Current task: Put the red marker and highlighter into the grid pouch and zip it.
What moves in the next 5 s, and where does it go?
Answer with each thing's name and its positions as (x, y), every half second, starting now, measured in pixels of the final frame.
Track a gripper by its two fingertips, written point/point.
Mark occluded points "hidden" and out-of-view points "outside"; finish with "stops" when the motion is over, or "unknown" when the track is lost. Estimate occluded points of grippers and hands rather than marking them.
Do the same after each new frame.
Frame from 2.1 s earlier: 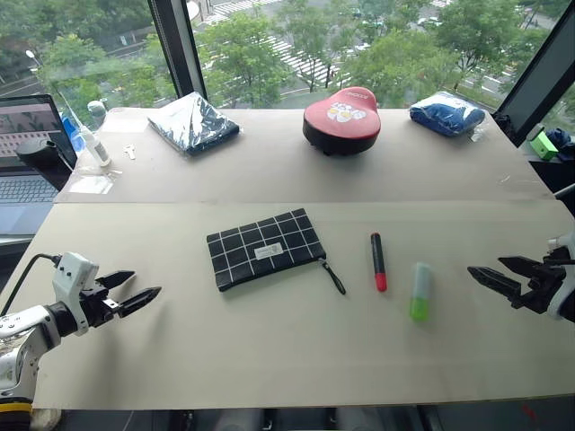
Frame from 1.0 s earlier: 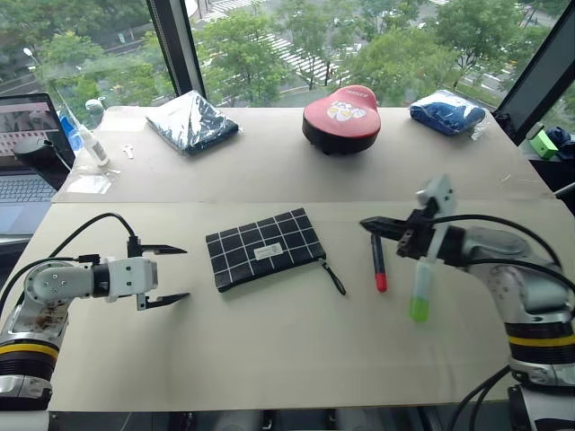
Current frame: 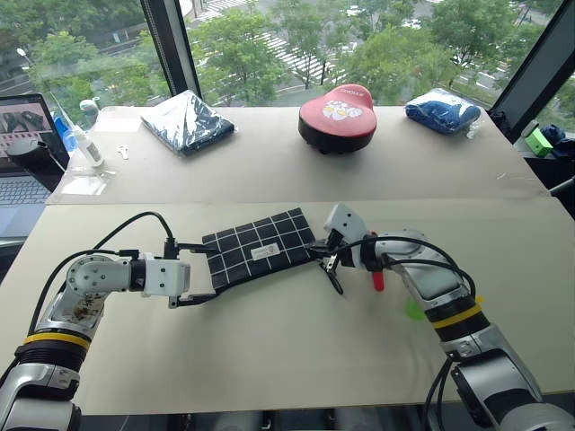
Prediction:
black grid pouch: (264, 250) (264, 249) (267, 249) (268, 246) (269, 244) (271, 231) (276, 222) (277, 219) (277, 216) (276, 213) (284, 220)
left gripper: (218, 250)/(218, 295) (226, 249)/(226, 291) (235, 246)/(236, 286) (241, 255)/(242, 279) (248, 268)/(247, 272) (255, 254)/(253, 258) (258, 242)/(257, 247) (260, 237)/(259, 243) (261, 235)/(260, 240) (263, 232)/(262, 238) (267, 230)/(266, 236)
right gripper: (304, 247)/(307, 245) (305, 248)/(309, 247) (308, 248)/(312, 246) (310, 248)/(313, 246) (313, 248)/(315, 245) (318, 219)/(336, 202) (328, 233)/(349, 219) (325, 228)/(337, 221) (320, 221)/(323, 218) (294, 222)/(297, 219) (272, 246)/(278, 236)

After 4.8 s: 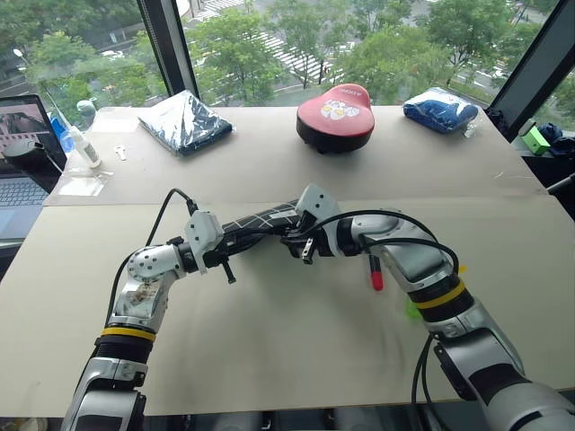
black grid pouch: (281, 219) (287, 222) (292, 222) (301, 219) (301, 220) (300, 221) (299, 221) (299, 218) (302, 220) stops
green highlighter: (420, 292) hidden (420, 292) (420, 292) (421, 291) (422, 290) (413, 272) (373, 246) (369, 249) (366, 247) (354, 243)
left gripper: (266, 231)/(265, 236) (269, 230)/(268, 235) (272, 231)/(271, 236) (279, 231)/(279, 236) (279, 231)/(279, 236) (279, 231)/(279, 236) (279, 231)/(278, 237) (280, 233)/(279, 238) stops
right gripper: (280, 240)/(283, 237) (259, 256)/(270, 233) (340, 286)/(352, 249) (394, 273)/(420, 249) (401, 280)/(423, 263) (409, 286)/(425, 276) (404, 275)/(416, 267) (365, 253)/(376, 238) (360, 255)/(371, 241) (359, 253)/(370, 240) (349, 249)/(359, 235)

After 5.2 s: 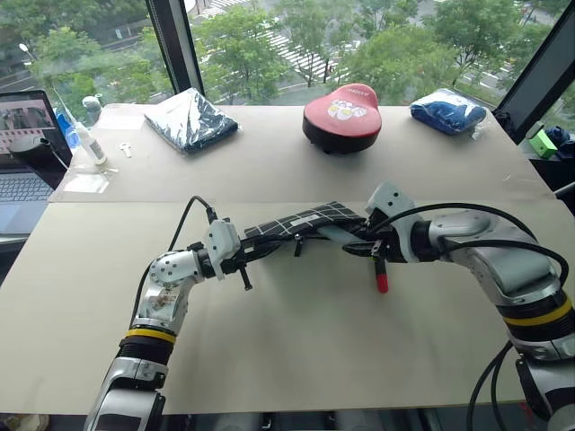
black grid pouch: (305, 224) (298, 216) (299, 216) (303, 221) (305, 226) (307, 229) (310, 234) stops
red and black marker: (378, 262) (378, 262) (378, 262) (378, 262) (378, 262) (378, 262) (382, 263) (386, 264) (401, 248) (400, 229) (365, 236)
green highlighter: (347, 241) (328, 235) (324, 230) (322, 226) hidden hidden hidden hidden hidden hidden hidden
right gripper: (341, 247)/(351, 233) (321, 241)/(325, 227) (311, 238)/(318, 219) (303, 236)/(317, 211) (323, 234)/(337, 209) (373, 227)/(384, 200) (376, 245)/(387, 227) (373, 257)/(384, 248) (391, 246)/(401, 240) (387, 228)/(394, 221) (346, 236)/(350, 229)

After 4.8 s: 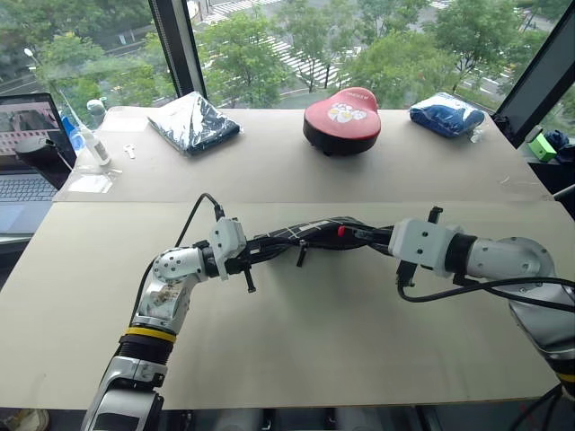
black grid pouch: (311, 235) (311, 233) (311, 233) (312, 233) (311, 233) (314, 231) (315, 231) (315, 231) (318, 232) (322, 234) (323, 234)
red and black marker: (374, 235) (353, 236) hidden hidden hidden hidden hidden hidden hidden hidden hidden
right gripper: (354, 235)/(358, 229) (334, 236)/(338, 229) (350, 238)/(357, 224) (366, 240)/(377, 219) (368, 273)/(380, 251) (311, 266)/(325, 249) (294, 258)/(308, 243) (301, 251)/(307, 244) (341, 248)/(343, 245) (389, 252)/(396, 246) (398, 262)/(414, 251)

